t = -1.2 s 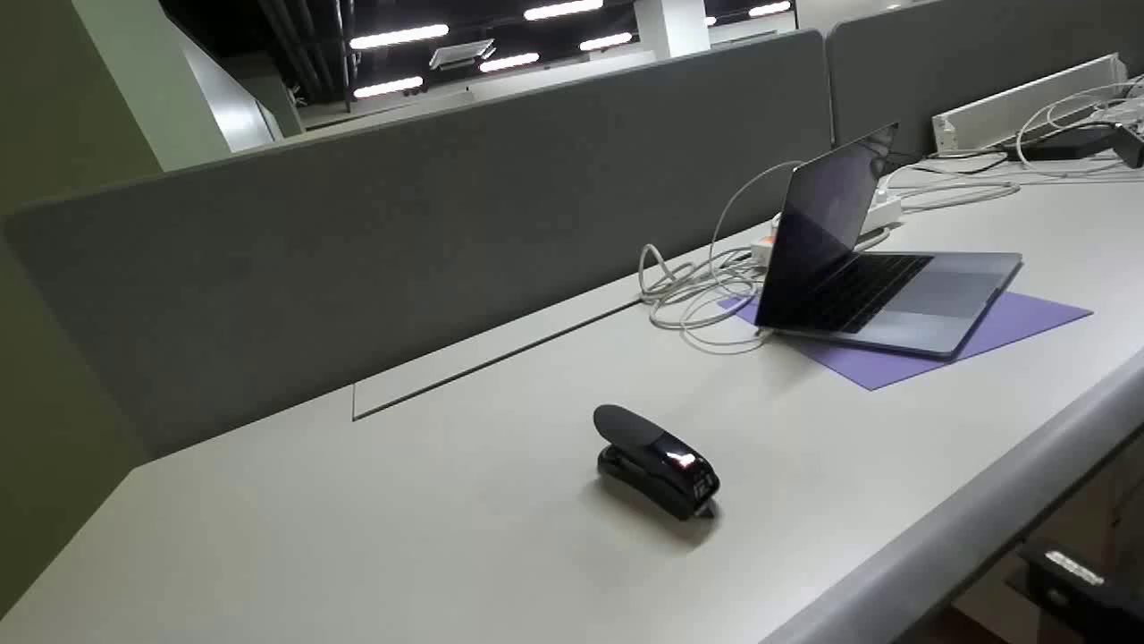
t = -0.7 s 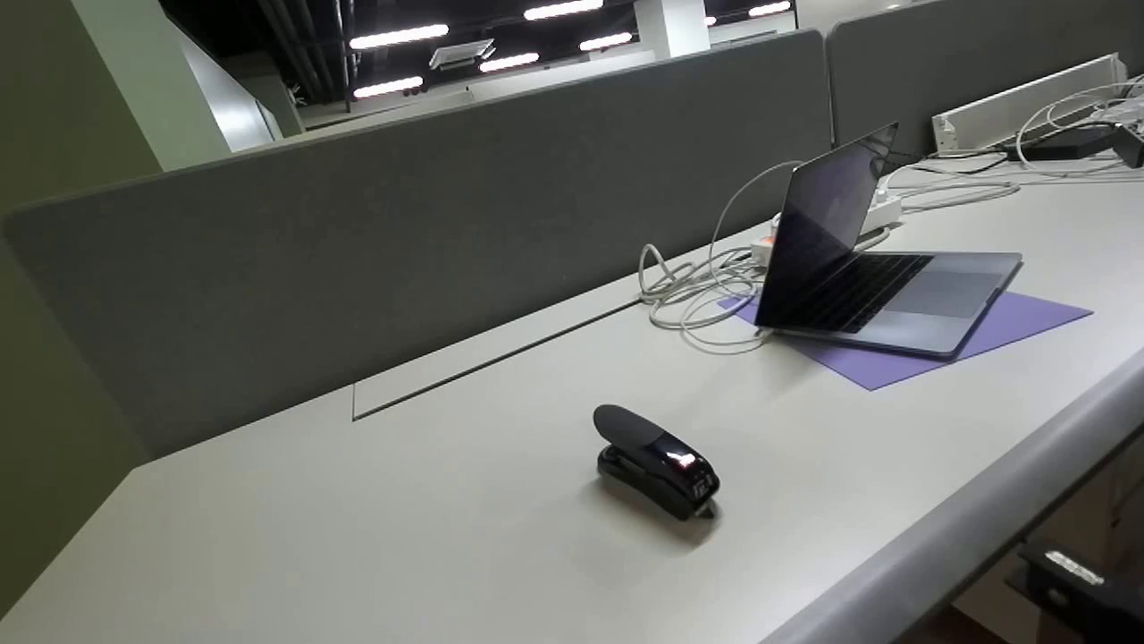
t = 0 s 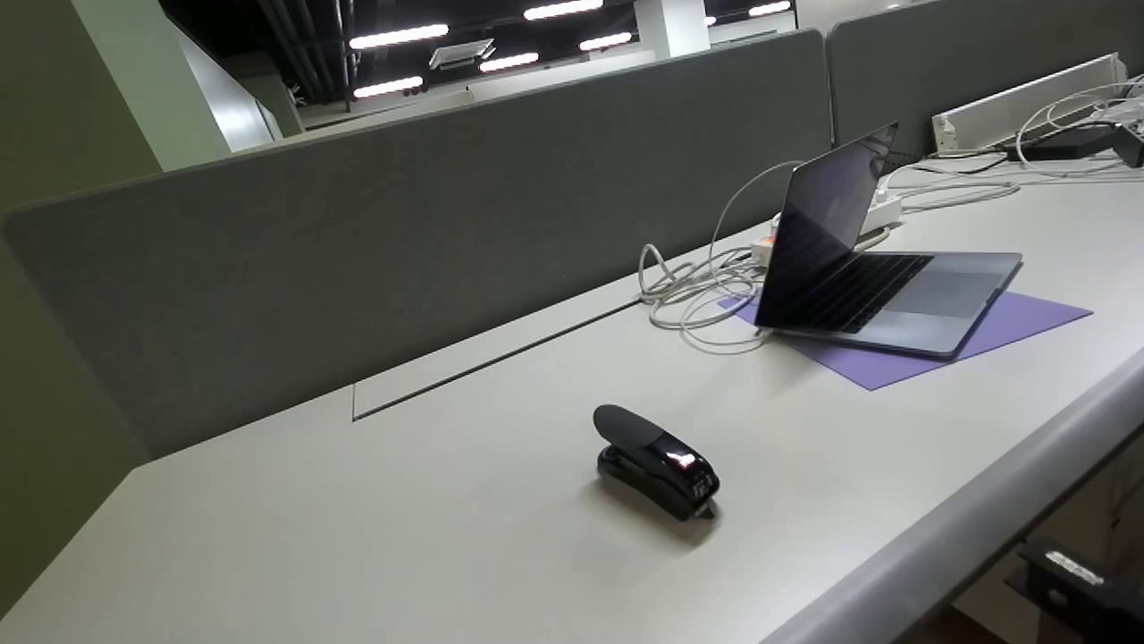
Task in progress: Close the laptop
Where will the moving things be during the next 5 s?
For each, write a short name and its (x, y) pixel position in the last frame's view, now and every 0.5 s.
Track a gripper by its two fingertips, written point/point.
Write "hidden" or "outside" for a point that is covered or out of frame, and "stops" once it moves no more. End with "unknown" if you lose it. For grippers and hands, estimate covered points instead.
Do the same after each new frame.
black robot gripper: outside outside outside outside (868, 59)/(910, 24) (834, 104)/(875, 78) (823, 125)/(866, 109) (831, 133)/(868, 115) (832, 142)/(863, 125) (834, 150)/(858, 136) (838, 151)/(862, 138)

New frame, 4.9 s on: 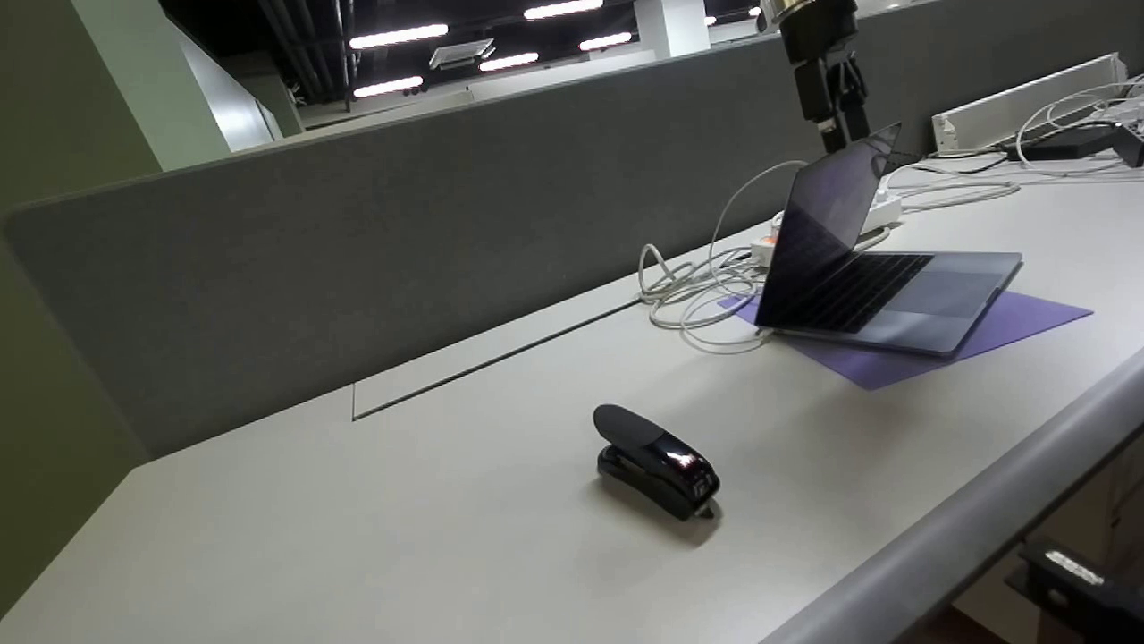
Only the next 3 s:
gray laptop: (872, 261) (876, 263) (884, 271) (893, 280) (896, 288) (895, 295) (894, 299)
black robot gripper: (836, 150)/(860, 138) (850, 157)/(873, 143) (877, 185)/(903, 169) (904, 214)/(935, 196) (926, 245)/(963, 223) (943, 277)/(989, 249) (953, 297)/(1005, 265)

